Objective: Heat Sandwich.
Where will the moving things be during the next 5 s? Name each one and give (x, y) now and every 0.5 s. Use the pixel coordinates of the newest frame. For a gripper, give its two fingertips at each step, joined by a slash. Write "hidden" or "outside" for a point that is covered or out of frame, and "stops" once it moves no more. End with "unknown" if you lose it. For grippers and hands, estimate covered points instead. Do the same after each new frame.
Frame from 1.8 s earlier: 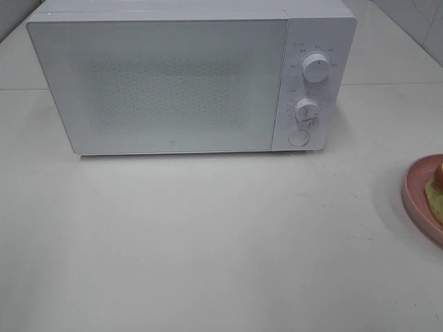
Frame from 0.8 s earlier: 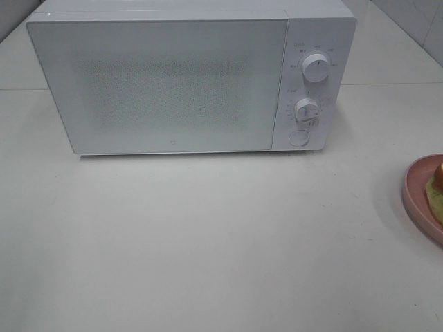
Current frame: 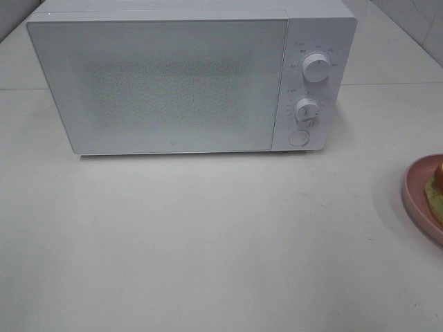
black robot gripper: outside (419, 90)/(425, 87) (397, 98)/(403, 95) (360, 112)/(367, 109) (328, 138)/(335, 136) (313, 160)/(320, 158) (319, 154)/(324, 151) (327, 143)/(332, 139) (334, 151)/(337, 147) (334, 162)/(336, 158) (318, 165)/(320, 160)

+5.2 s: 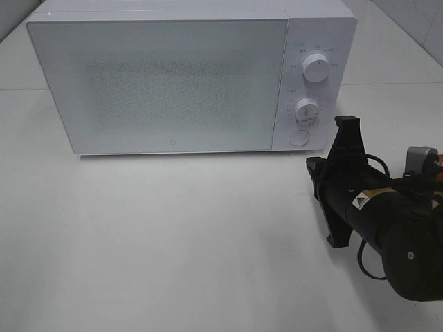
white microwave door: (165, 86) (165, 86) (165, 86) (165, 86) (165, 86) (160, 98) (147, 127) (105, 152) (98, 156) stops
black robot gripper: (308, 164)/(310, 159) (299, 154)/(301, 150) (299, 147)/(301, 143) (299, 141)/(301, 137) (297, 140)/(300, 135) (296, 139)/(298, 135) (292, 139)/(294, 135) (292, 139)/(294, 135) (292, 138)/(295, 134) (300, 141)/(303, 137) (307, 145)/(311, 140)

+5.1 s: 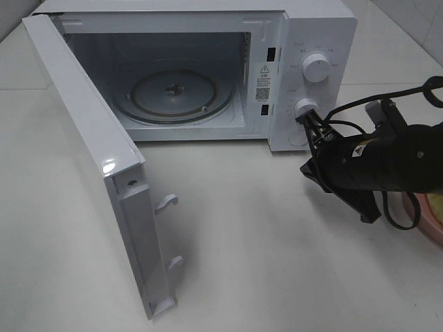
black robot gripper: (309, 145)/(312, 141) (311, 182)/(318, 179) (345, 222)/(374, 211) (399, 217)/(428, 194) (401, 212)/(435, 188) (411, 211)/(439, 188) (405, 222)/(436, 197) (393, 237)/(429, 209) (404, 234)/(428, 213) (420, 228)/(428, 219) (433, 219)/(440, 210)

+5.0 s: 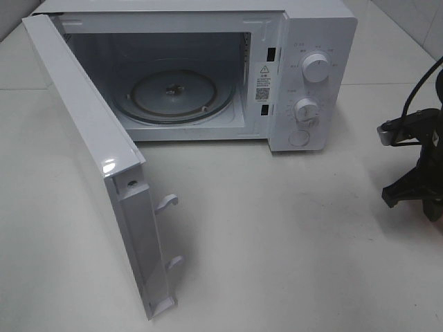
pink plate with sandwich: hidden hidden hidden hidden (434, 185) (407, 202) (367, 190) (333, 178) (306, 163) (286, 153) (269, 152)
black robot gripper: (433, 219)/(440, 210) (440, 210)/(442, 202) (438, 211)/(442, 202) (432, 222)/(438, 213) (423, 232)/(428, 222) (401, 242)/(404, 231) (377, 232)/(379, 220) (355, 219)/(357, 207) (337, 204)/(338, 191) (324, 190)/(326, 178) (316, 182)/(318, 169)

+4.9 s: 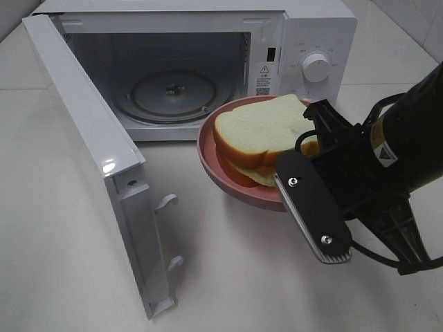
pink plate with sandwich: (270, 151) (264, 154) (246, 148) (224, 134) (201, 119) (184, 109) (176, 108) (171, 100) (168, 94) (172, 92) (177, 94)
black robot gripper: (315, 183)/(318, 170) (318, 179)/(321, 167) (297, 173)/(300, 161) (269, 158)/(272, 146) (242, 141)/(244, 130) (220, 129)/(222, 119) (205, 126)/(207, 117) (196, 118)/(198, 109) (191, 110)/(193, 102) stops

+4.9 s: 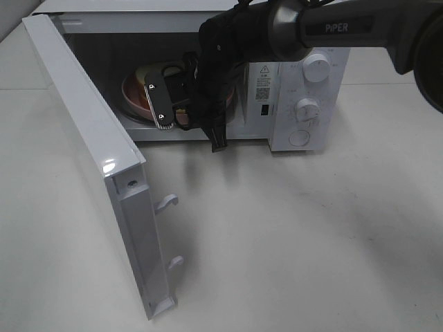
black robot gripper: (192, 111)/(193, 102) (195, 116)/(196, 104) (201, 122)/(203, 101) (223, 130)/(224, 105) (245, 137)/(245, 109) (274, 149)/(276, 119) (315, 165)/(324, 134) (383, 192)/(394, 161) (440, 218)/(442, 187) outside outside

